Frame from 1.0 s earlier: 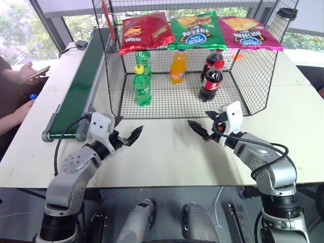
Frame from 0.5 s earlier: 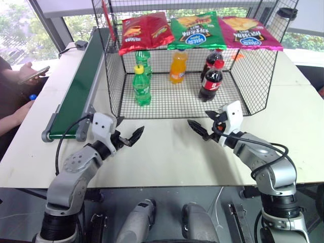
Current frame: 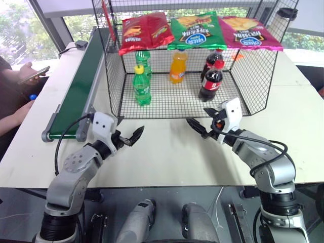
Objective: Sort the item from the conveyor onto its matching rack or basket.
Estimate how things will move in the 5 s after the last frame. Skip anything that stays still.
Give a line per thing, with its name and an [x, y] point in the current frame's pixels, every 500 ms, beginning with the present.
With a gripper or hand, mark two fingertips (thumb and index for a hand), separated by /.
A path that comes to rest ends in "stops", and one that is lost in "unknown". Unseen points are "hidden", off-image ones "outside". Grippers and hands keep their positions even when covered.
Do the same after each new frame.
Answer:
orange soda bottle with blue cap: [34, 105] [27, 92] [87, 23] [88, 32] [81, 45] [74, 58] [63, 78] [50, 101] [49, 106] [77, 102] [131, 111]
left gripper: [124, 116]/[144, 126] [123, 115]/[144, 124] [83, 100]/[106, 108] [35, 119]/[63, 121] [33, 121]/[58, 122] [38, 121]/[63, 120] [47, 119]/[71, 118] [49, 117]/[74, 116] [54, 115]/[78, 114] [81, 110]/[103, 113] [132, 114]/[147, 127]
right gripper: [186, 118]/[203, 108] [181, 120]/[198, 110] [172, 121]/[186, 107] [165, 127]/[177, 109] [165, 133]/[176, 112] [163, 131]/[174, 110] [162, 131]/[173, 110] [162, 131]/[173, 110] [163, 132]/[174, 110] [162, 130]/[173, 109] [160, 128]/[172, 106]
hand on the left: [34, 101]/[37, 103] [28, 86]/[35, 93] [86, 6]/[92, 17] [77, 11]/[88, 21] outside outside outside outside outside outside outside

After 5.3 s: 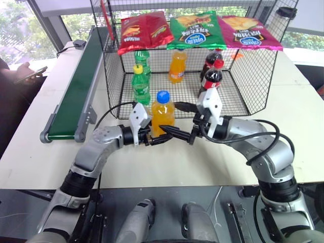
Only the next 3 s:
orange soda bottle with blue cap: [163, 116] [167, 116] [168, 116] [170, 108] [171, 96] [171, 89] [171, 89]
left gripper: [162, 117]/[173, 136] [166, 117]/[179, 136] [166, 116]/[180, 135] [147, 109]/[163, 126] [128, 103]/[145, 117] [126, 102]/[145, 115] [128, 101]/[147, 114]
right gripper: [159, 126]/[171, 104] [158, 122]/[171, 103] [158, 120]/[171, 104] [160, 109]/[173, 96] [161, 94]/[176, 85] [162, 86]/[179, 79] [161, 83]/[183, 75]

